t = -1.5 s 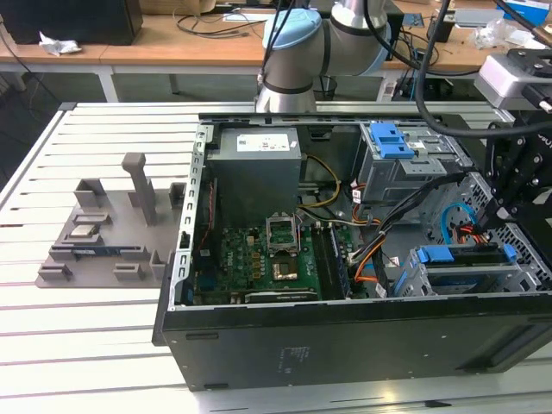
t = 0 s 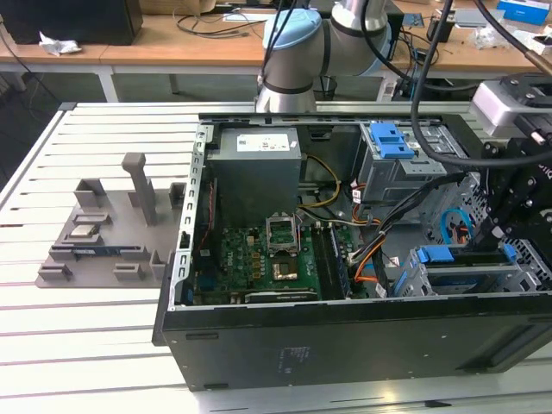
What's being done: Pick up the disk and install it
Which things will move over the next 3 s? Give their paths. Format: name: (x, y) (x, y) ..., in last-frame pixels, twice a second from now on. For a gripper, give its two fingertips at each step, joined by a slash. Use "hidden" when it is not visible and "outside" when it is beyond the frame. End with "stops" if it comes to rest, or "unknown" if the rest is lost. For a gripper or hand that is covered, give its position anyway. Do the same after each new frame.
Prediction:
gripper: (485, 241)/(486, 241) (484, 245)/(484, 246) (482, 246)/(482, 246) (478, 243)/(478, 244) (477, 243)/(478, 244) (481, 234)/(485, 239) (491, 223)/(493, 226)

